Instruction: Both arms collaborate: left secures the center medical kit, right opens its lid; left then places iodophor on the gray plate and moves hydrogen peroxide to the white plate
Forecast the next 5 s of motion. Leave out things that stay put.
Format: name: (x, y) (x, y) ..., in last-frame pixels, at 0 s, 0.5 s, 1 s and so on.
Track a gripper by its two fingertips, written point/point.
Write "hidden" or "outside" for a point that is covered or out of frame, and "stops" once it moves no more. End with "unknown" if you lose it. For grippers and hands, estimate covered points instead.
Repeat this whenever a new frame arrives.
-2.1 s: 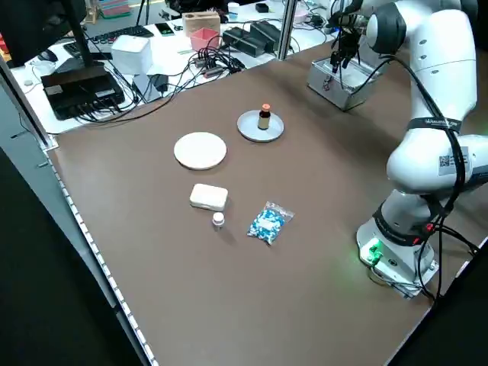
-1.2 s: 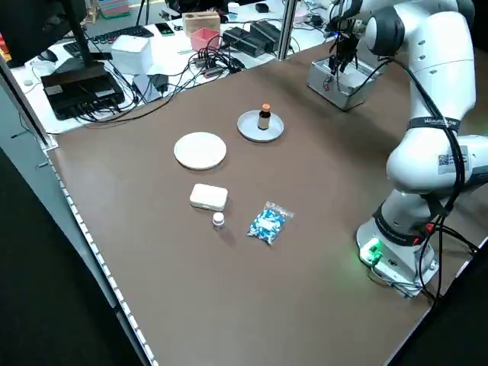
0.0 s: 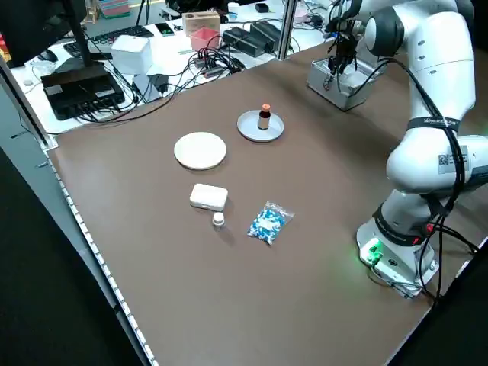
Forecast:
black robot gripper: (332, 75)/(341, 73) (332, 75)/(341, 74) (332, 75)/(340, 74) (332, 75)/(339, 73) (329, 72)/(335, 71) (321, 65)/(327, 64) (313, 59)/(318, 57) (268, 57)/(273, 55) (222, 55)/(228, 53) (213, 78)/(219, 78) (210, 105)/(216, 108)

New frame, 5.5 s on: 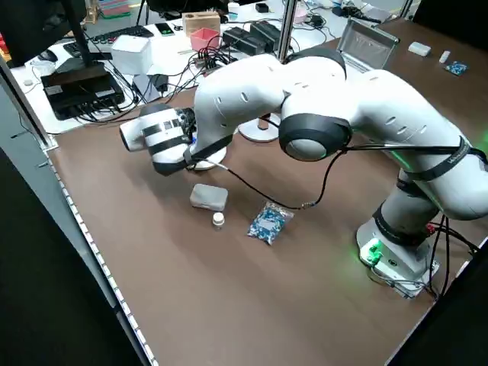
black robot gripper: (207, 130)/(213, 136) (204, 136)/(210, 142) (200, 142)/(206, 148) (197, 144)/(205, 151) (195, 143)/(204, 151) (202, 133)/(211, 139) (213, 118)/(221, 122) (223, 104)/(231, 106) (250, 89)/(255, 88) (257, 70)/(266, 68) (255, 50)/(270, 47)

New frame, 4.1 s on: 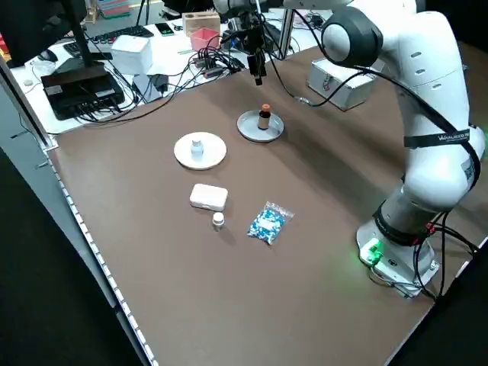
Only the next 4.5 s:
black robot gripper: (258, 85)/(262, 83) (256, 64)/(267, 63) (255, 44)/(271, 42) (261, 39)/(278, 36) (267, 34)/(285, 30) (272, 28)/(290, 24) (271, 22)/(290, 17) (270, 16)/(289, 12) (269, 14)/(288, 9) (269, 11)/(288, 7)

